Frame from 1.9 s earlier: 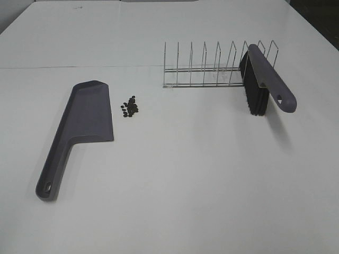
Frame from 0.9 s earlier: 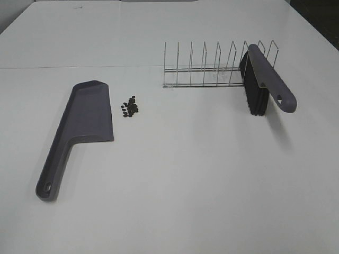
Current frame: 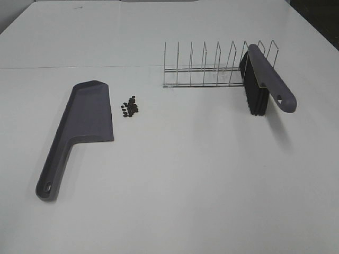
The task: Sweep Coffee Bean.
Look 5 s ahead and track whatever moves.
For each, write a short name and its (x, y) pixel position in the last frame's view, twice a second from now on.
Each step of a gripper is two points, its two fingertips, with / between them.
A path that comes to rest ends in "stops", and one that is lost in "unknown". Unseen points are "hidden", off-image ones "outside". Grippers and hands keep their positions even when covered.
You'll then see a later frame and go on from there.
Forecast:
left gripper: outside outside outside outside outside outside outside outside outside (35, 153)/(67, 153) (44, 159)/(66, 160)

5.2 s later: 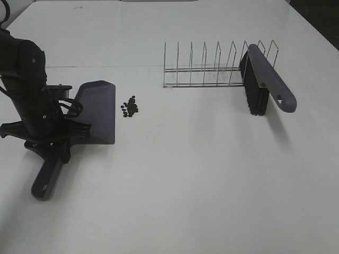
dark gray dustpan: (80, 131) (72, 112) (70, 102) (71, 103) (72, 101) (71, 103) (71, 104) (71, 104) (71, 104) (70, 106) (67, 113)
gray brush with black bristles: (263, 80) (263, 80) (263, 80) (263, 80) (263, 80) (263, 80) (263, 80) (263, 80) (266, 76) (273, 65) (264, 57)
left gripper: (48, 161)/(66, 163) (39, 144)/(57, 146) (35, 135)/(55, 138) (35, 136)/(55, 138) (36, 135)/(55, 137) (35, 136)/(54, 138) (34, 136)/(54, 139) (34, 136)/(54, 139) (34, 136)/(54, 139) (33, 137)/(53, 140) (28, 143)/(48, 146)
right gripper: outside outside outside outside (298, 27)/(333, 25) (257, 32)/(292, 28) (253, 54)/(281, 50) (251, 68)/(273, 65) (253, 69)/(271, 66) (255, 57)/(274, 53) (242, 49)/(264, 44)

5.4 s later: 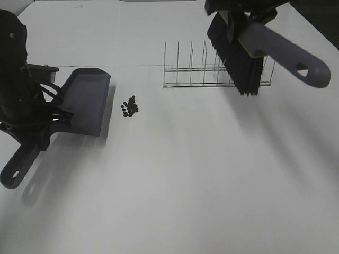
dark gray dustpan: (65, 119) (70, 128) (81, 134) stops
gray brush with black bristles: (257, 50) (238, 88) (219, 112) (189, 116) (151, 119) (146, 96) (174, 62) (196, 80) (156, 119) (126, 111) (167, 71)
pile of dark coffee beans: (130, 107) (130, 107) (130, 107) (129, 107) (121, 111) (103, 116) (101, 116) (101, 116) (101, 116) hidden (95, 117)
left gripper: (24, 147)/(43, 151) (31, 156)/(50, 160) (44, 163)/(62, 166) stops
right gripper: (231, 42)/(255, 37) (214, 78)/(235, 73) (198, 101)/(215, 97) (167, 107)/(184, 103) (126, 113)/(144, 108) (120, 91)/(141, 85) (148, 54)/(170, 49) (174, 71)/(195, 67) (136, 110)/(156, 105) (106, 101)/(127, 96) (143, 63)/(164, 58)

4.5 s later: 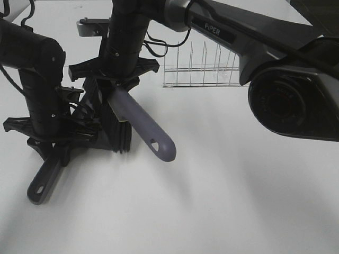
dark gray dustpan: (83, 133) (83, 133) (83, 133) (83, 133) (83, 133) (83, 133) (83, 133) (83, 133) (88, 133) (102, 133) (105, 131)
gray brush with black bristles: (123, 114) (161, 73) (247, 48) (274, 72) (280, 93) (275, 90) (269, 84) (264, 79) stops
pile of dark coffee beans: hidden (95, 117) (95, 117) (95, 117) (95, 117) (95, 117) (95, 117) (96, 117) (100, 117) (114, 117) (115, 117)
left gripper: (47, 163)/(64, 166) (47, 163)/(64, 166) (47, 163)/(64, 166) (47, 163)/(64, 166) (47, 163)/(64, 166) (47, 163)/(64, 166) (47, 163)/(64, 166) (47, 163)/(65, 166) (54, 164)/(72, 167) (69, 162)/(88, 164) (70, 141)/(99, 143)
right gripper: (104, 103)/(126, 98) (137, 65)/(158, 60) (223, 36)/(246, 31) (252, 63)/(273, 59) (260, 84)/(280, 80) (258, 79)/(277, 77) (254, 74)/(272, 72) (251, 69)/(270, 67) (249, 63)/(279, 61) (252, 65)/(284, 63) (255, 68)/(287, 66)

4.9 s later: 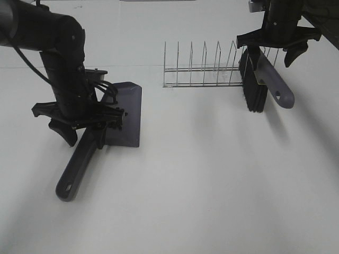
left gripper: (72, 147)/(100, 149) (56, 104)/(88, 108) (3, 52)/(43, 56) outside outside outside outside outside outside outside outside
right gripper: (255, 69)/(287, 67) (256, 61)/(289, 58) (256, 25)/(292, 24) (291, 58)/(335, 56) outside outside outside outside outside outside outside

